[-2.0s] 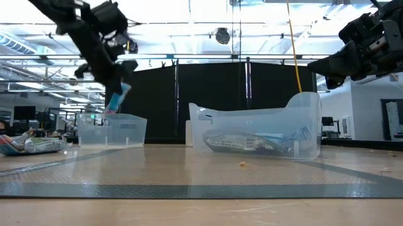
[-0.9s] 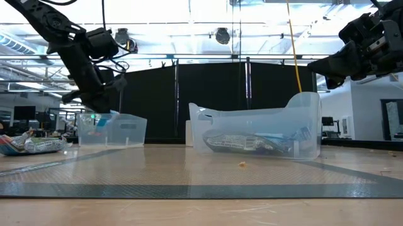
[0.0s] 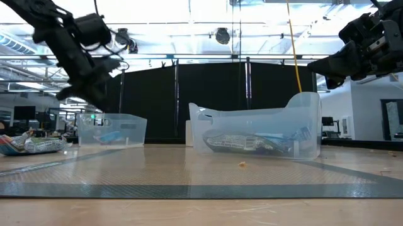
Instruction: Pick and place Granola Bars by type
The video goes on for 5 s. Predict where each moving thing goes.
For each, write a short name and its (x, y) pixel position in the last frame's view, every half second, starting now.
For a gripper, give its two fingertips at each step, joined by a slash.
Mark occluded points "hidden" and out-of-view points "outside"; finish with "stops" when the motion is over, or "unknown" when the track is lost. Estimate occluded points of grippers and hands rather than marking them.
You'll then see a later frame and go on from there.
robot's left gripper: (107, 113)/(108, 112) (74, 110)/(74, 110) (48, 129)/(50, 129) (33, 139)/(41, 141) (61, 127)/(68, 128) (39, 120)/(47, 123) (18, 121)/(26, 126) (19, 121)/(26, 126) (10, 126)/(18, 131) (15, 132)/(23, 137) (12, 134)/(20, 139)

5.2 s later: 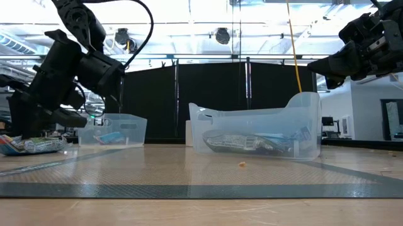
teal and red granola bar: (12, 143) (12, 143) (20, 138) (92, 107) (104, 86) (121, 114) (118, 131) (117, 139) stops
robot's left gripper: (9, 135)/(16, 141) (6, 137)/(13, 143) (33, 134)/(33, 134) (112, 79)/(112, 79) (106, 68)/(106, 68) (126, 101)/(126, 101) (134, 118)/(135, 118) (134, 117)/(136, 117) (140, 94)/(140, 94) (71, 117)/(71, 117) (40, 141)/(41, 141)

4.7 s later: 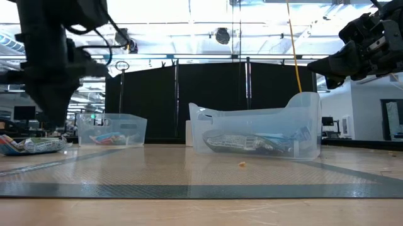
white and teal granola bar: (37, 146) (34, 146) (31, 146) (28, 146) (26, 146) (24, 146) (27, 146) (80, 115) (133, 71) (154, 36) (176, 14)
robot's left gripper: (58, 126)/(58, 126) (43, 140)/(45, 140) (26, 142)/(42, 144) (33, 118)/(49, 121) (8, 127)/(26, 131) outside/(10, 148) outside/(2, 147) (58, 133)/(59, 133) (129, 64)/(129, 64) (163, 47)/(163, 47) outside

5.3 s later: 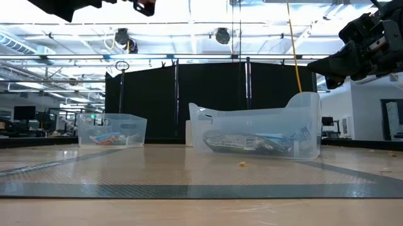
white and teal granola bar: hidden (161, 70) (131, 99) (116, 116) (117, 122) (117, 128) stops
robot's left gripper: outside (166, 73)/(166, 73) (121, 104)/(121, 104) (112, 128)/(112, 128) (118, 120)/(123, 119) (130, 88)/(130, 82) (127, 84)/(125, 80) (117, 85)/(114, 81) (109, 95)/(107, 92) (107, 87)/(106, 84) (107, 85)/(105, 82)

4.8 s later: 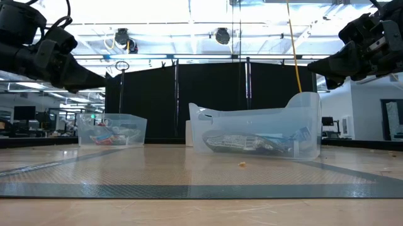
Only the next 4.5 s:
robot's left gripper: (107, 87)/(105, 84) (101, 78)/(99, 75) (104, 67)/(101, 63) (105, 73)/(102, 69) stops

